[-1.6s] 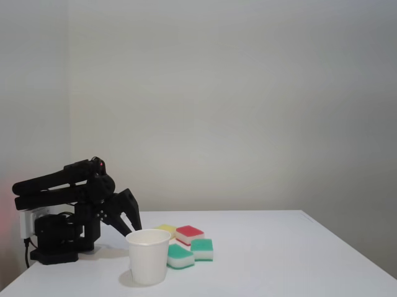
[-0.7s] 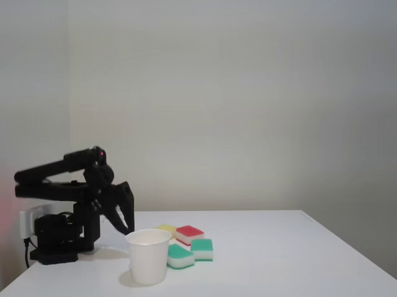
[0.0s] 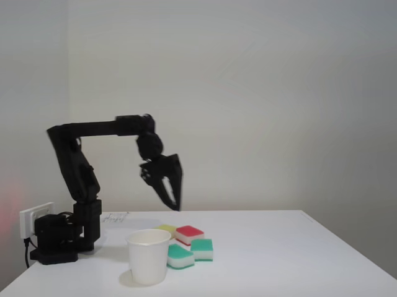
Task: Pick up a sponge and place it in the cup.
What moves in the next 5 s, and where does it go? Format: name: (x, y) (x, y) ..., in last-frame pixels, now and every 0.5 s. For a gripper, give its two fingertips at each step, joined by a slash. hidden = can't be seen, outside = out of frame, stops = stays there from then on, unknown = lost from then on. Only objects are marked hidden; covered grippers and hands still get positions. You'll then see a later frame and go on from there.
green and white sponge: (202, 250) (202, 250) (202, 250) (202, 250) (202, 250) (206, 250) (213, 248) (209, 233) (208, 188) (173, 190) (144, 196)
black robot gripper: (176, 210)/(179, 210) (177, 219)/(187, 217) (179, 228)/(195, 225) (183, 237)/(207, 234) (187, 244)/(217, 242) (193, 247)/(220, 247) (206, 246)/(220, 247) (202, 231)/(214, 231) (200, 186)/(212, 184) (166, 190)/(177, 191) (139, 196)/(149, 200)

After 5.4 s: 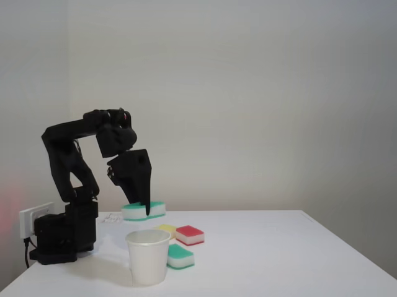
green and white sponge: (144, 211) (145, 219) (147, 237) (149, 244) stops
black robot gripper: (138, 210)/(148, 215) (140, 218)/(150, 223) (130, 229)/(151, 226) (127, 228)/(150, 225) (139, 208)/(149, 207) (133, 210)/(137, 211) (119, 231)/(123, 231) (125, 251)/(129, 251) (126, 250)/(130, 249) (128, 246)/(133, 243) (130, 241)/(137, 236)

